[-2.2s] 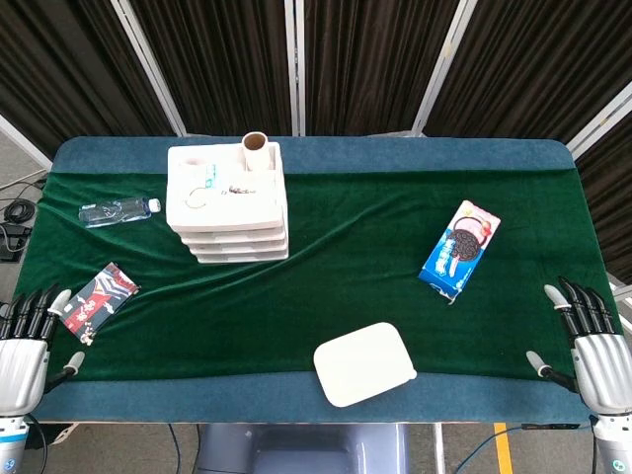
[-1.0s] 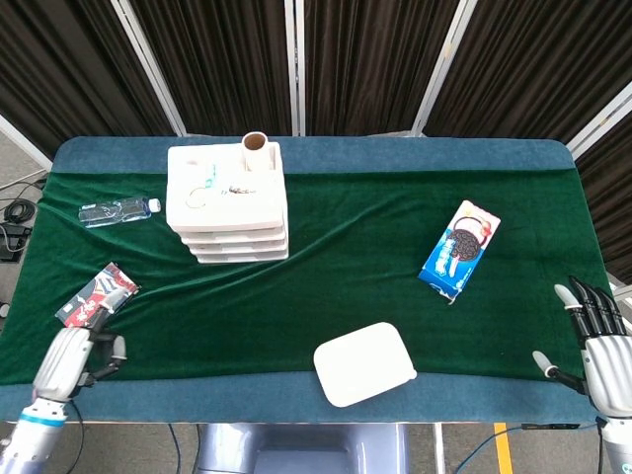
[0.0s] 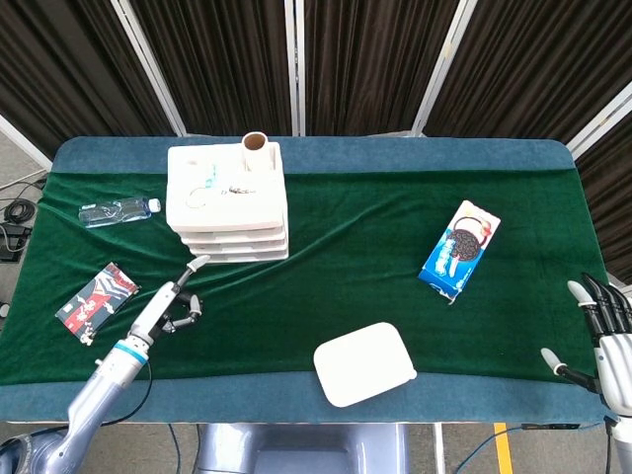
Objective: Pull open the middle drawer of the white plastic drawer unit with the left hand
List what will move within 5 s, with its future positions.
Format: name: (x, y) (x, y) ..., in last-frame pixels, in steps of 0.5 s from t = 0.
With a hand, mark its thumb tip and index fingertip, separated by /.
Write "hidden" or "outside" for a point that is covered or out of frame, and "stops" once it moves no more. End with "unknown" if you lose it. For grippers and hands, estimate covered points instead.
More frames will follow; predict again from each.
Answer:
left robot hand: (195, 297)/(208, 257) (215, 281)/(225, 244) (224, 276)/(232, 238) (230, 273)/(239, 236) (235, 271)/(244, 235) (237, 273)/(246, 236) (240, 276)/(249, 239) (242, 280)/(253, 244) (238, 279)/(250, 242) (235, 275)/(245, 239) (237, 273)/(246, 238)

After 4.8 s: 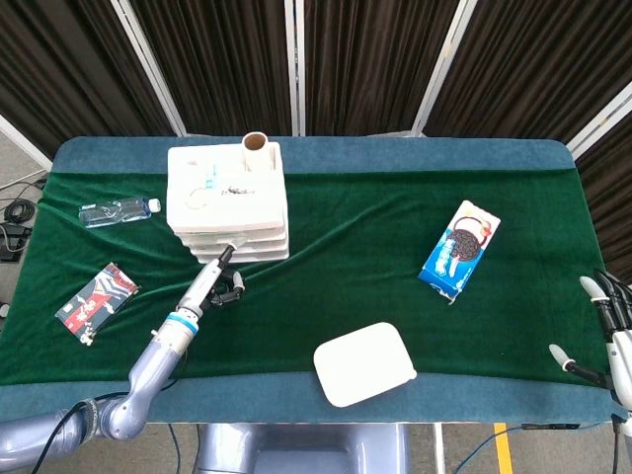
translucent middle drawer: (235, 220) (235, 220) (236, 223) (236, 227) (236, 231) (237, 235) stops
left robot hand: (236, 274)/(245, 238) (239, 273)/(247, 238) (243, 277)/(250, 242) (245, 283)/(253, 247) (245, 288)/(254, 253) (247, 295)/(258, 258) (241, 298)/(255, 263) (230, 310)/(253, 295) (219, 326)/(243, 326) (209, 315)/(232, 303) (207, 299)/(223, 262)

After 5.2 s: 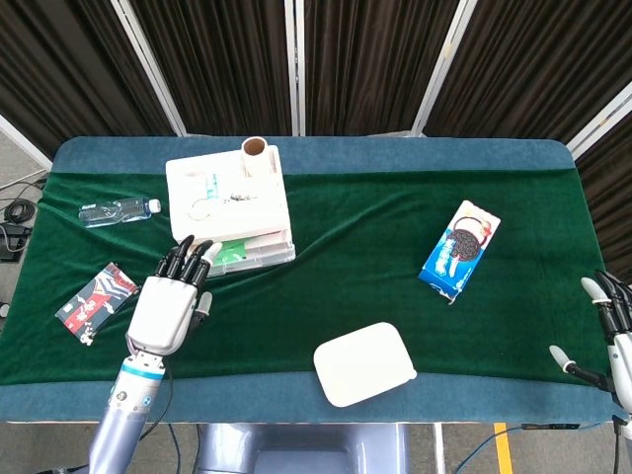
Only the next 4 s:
translucent middle drawer: (236, 238) (236, 238) (236, 238) (237, 239) (236, 244) (238, 253) (239, 264) stops
green packet: (222, 244) (222, 244) (223, 244) (227, 242) (229, 243) (230, 250) (231, 260) stops
left robot hand: (208, 293)/(219, 244) (221, 288)/(233, 241) (224, 287)/(236, 245) (228, 290)/(237, 256) (230, 295)/(239, 265) (232, 301)/(241, 275) (233, 307)/(243, 287) (234, 307)/(244, 286) (231, 307)/(241, 265)

